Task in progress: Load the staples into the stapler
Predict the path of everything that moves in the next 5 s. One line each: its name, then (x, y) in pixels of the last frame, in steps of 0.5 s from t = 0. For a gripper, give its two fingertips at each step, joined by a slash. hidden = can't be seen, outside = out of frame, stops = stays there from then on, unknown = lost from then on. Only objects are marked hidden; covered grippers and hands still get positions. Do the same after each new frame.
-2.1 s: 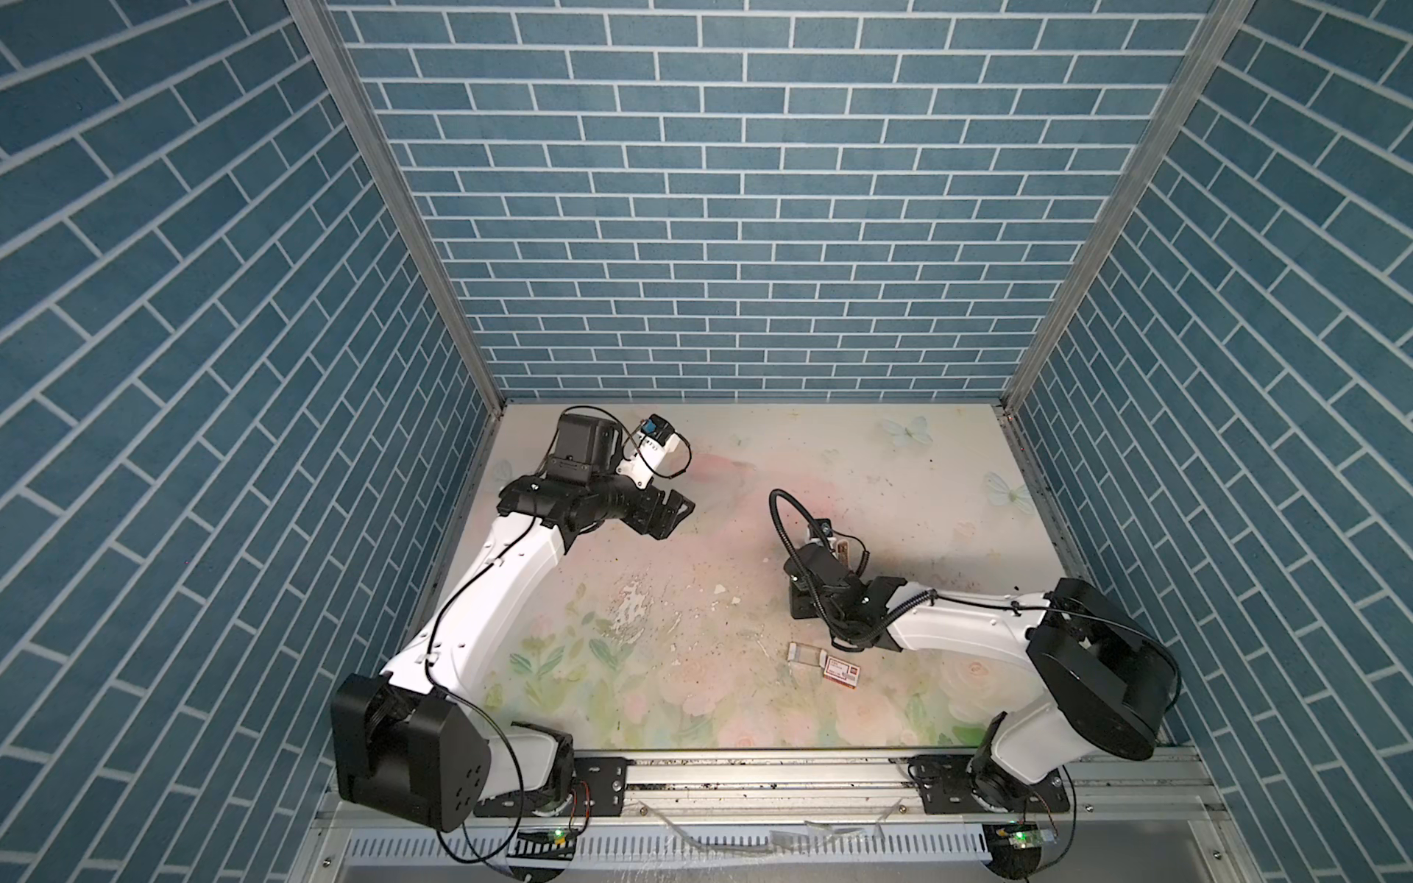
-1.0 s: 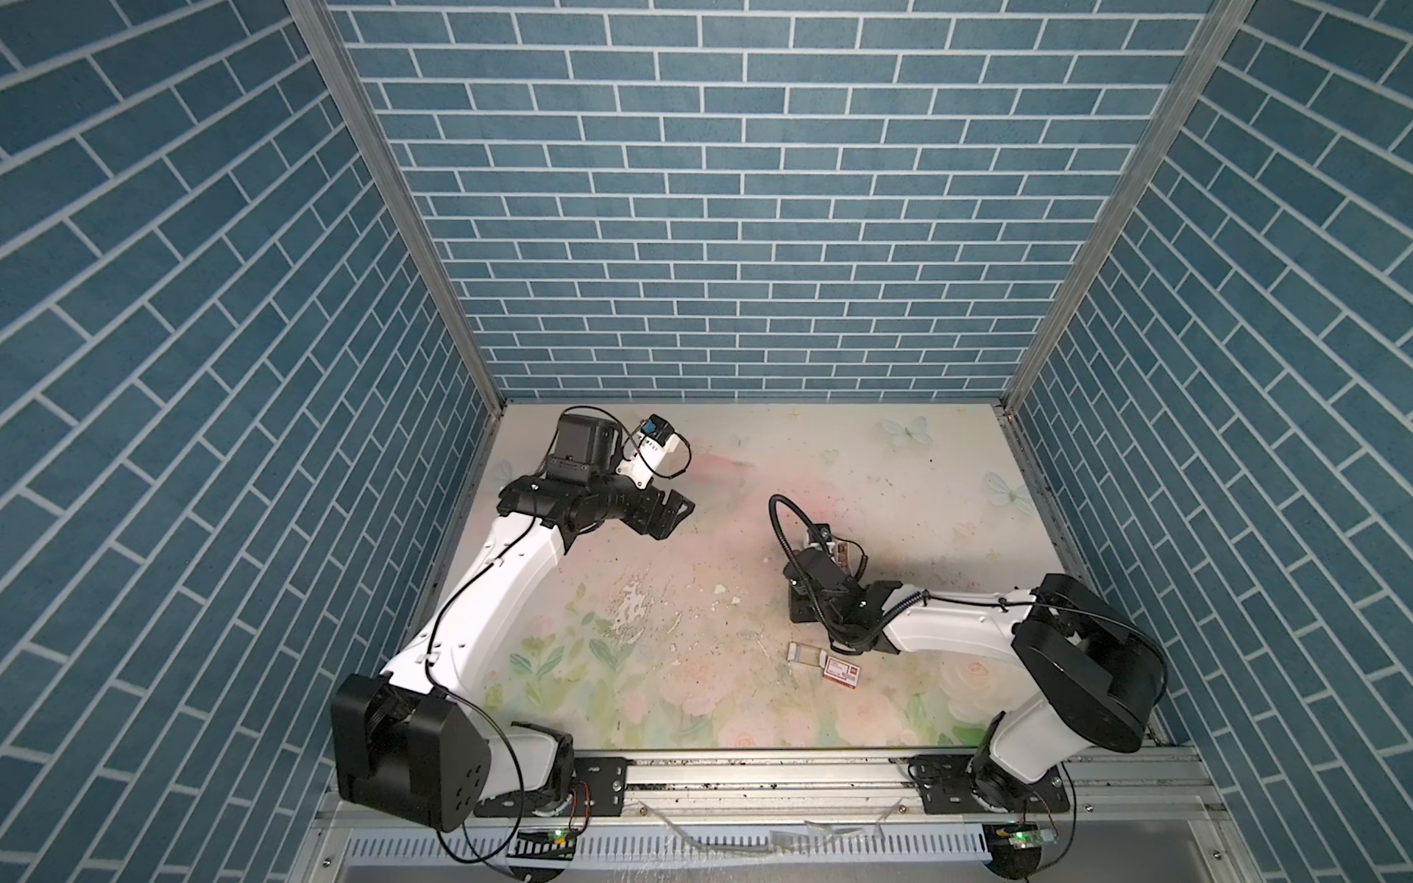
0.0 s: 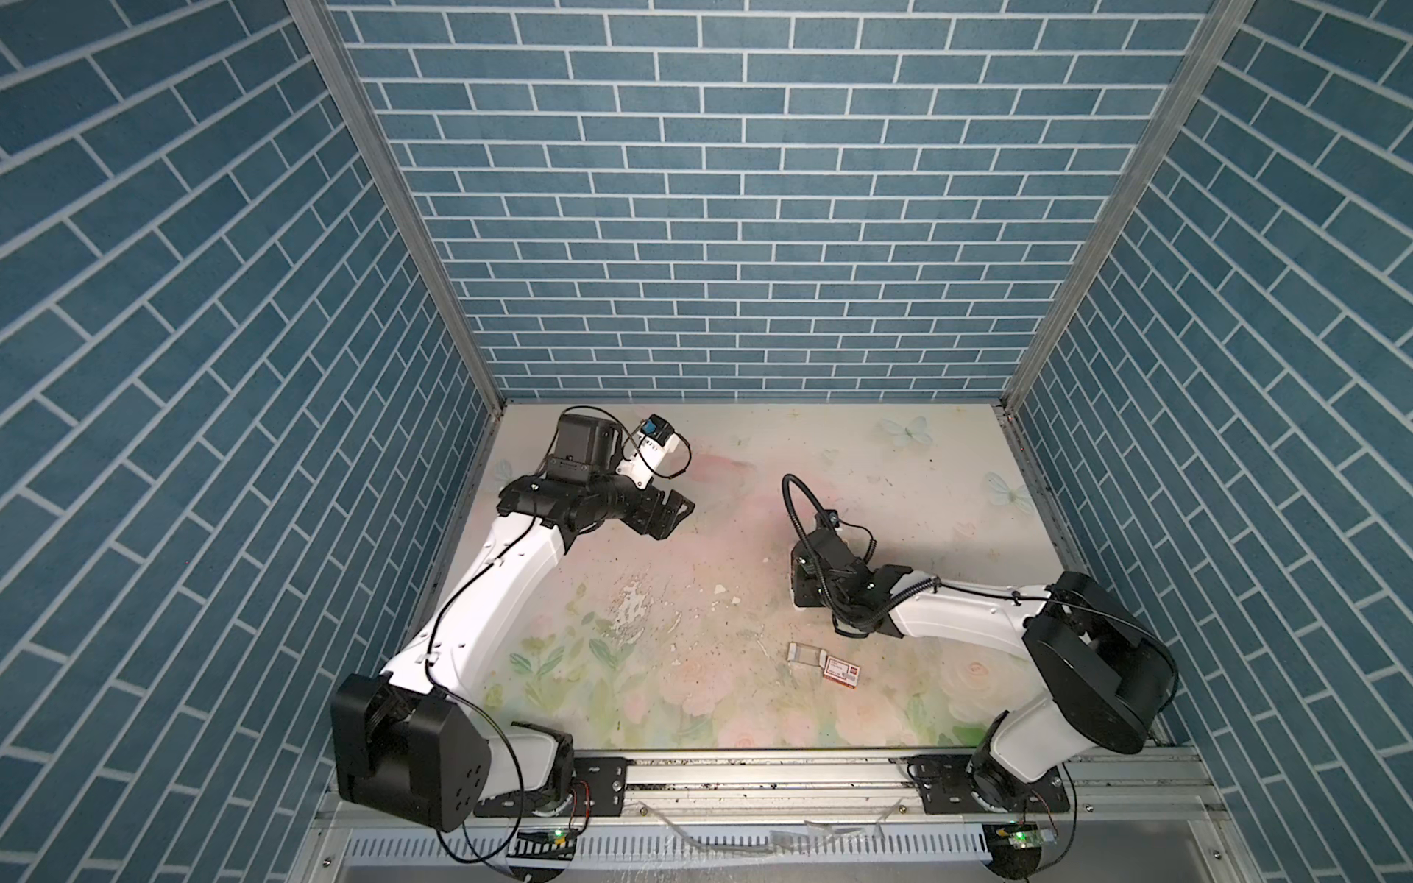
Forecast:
robot's right gripper: (799, 574)/(814, 574) (796, 575)/(811, 575) (797, 579)/(811, 578) (797, 579)/(810, 579) (799, 583)/(811, 583) (801, 579)/(814, 579) (804, 589)/(817, 589) (803, 593)/(815, 593) (807, 585)/(820, 585) (812, 614)/(826, 614) (805, 657)/(817, 658)

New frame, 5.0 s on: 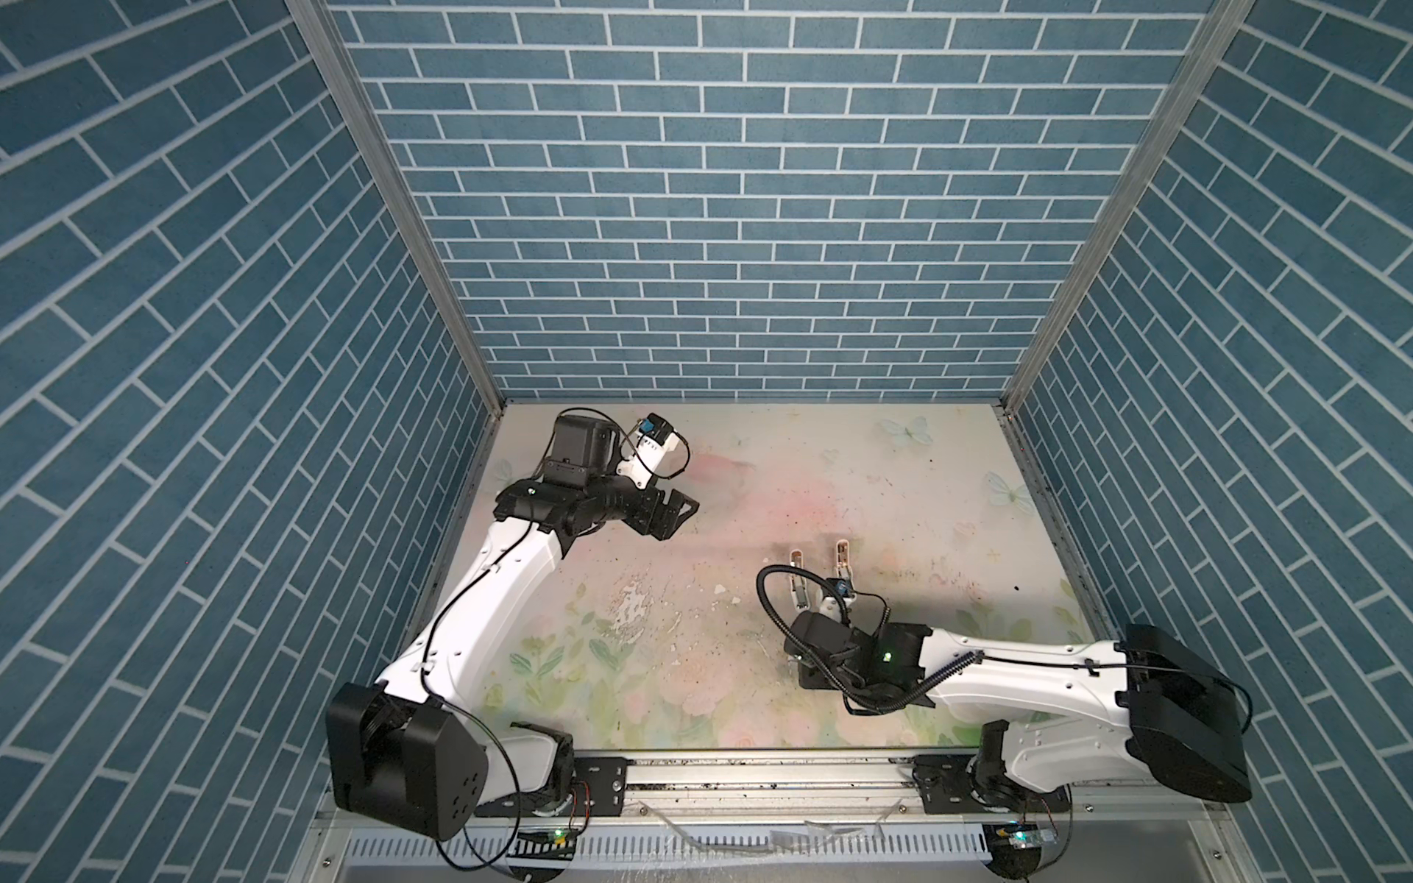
robot's right gripper: (805, 657)/(817, 658) (798, 657)/(809, 657) (797, 658)/(808, 659) (794, 653)/(805, 654) (791, 651)/(802, 653) (793, 653)/(804, 654) (804, 651)/(815, 652) (794, 690)/(806, 691) (799, 683)/(810, 684) (805, 664)/(817, 665) (806, 651)/(819, 651)

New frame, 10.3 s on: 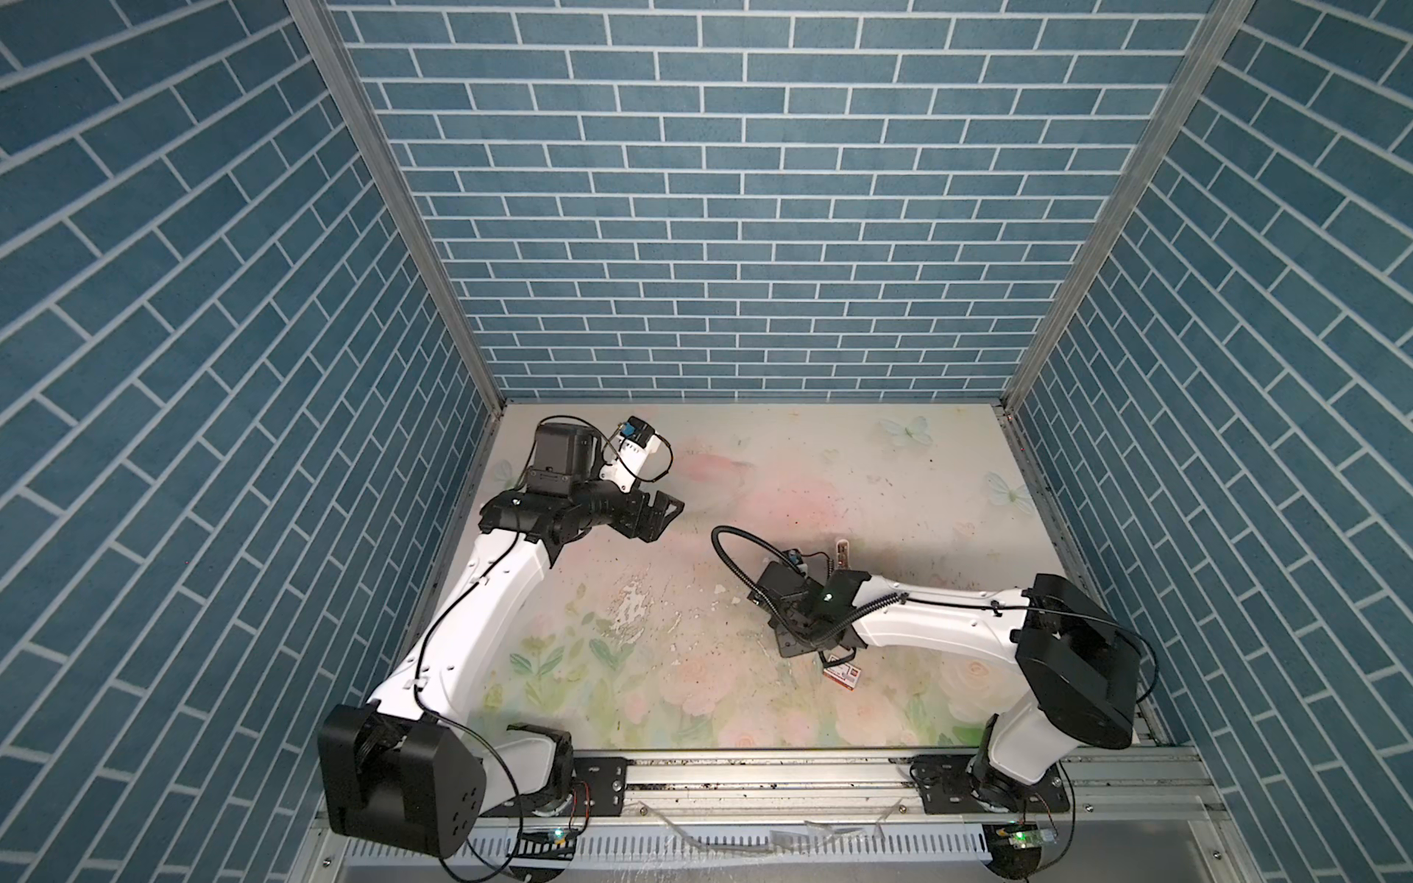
robot's right gripper: (795, 631)/(801, 630) (803, 611)/(809, 610) (832, 577)/(838, 577) (848, 566)/(854, 566) (846, 565)/(851, 565) (844, 567)/(849, 567) (845, 573)/(850, 573) stops

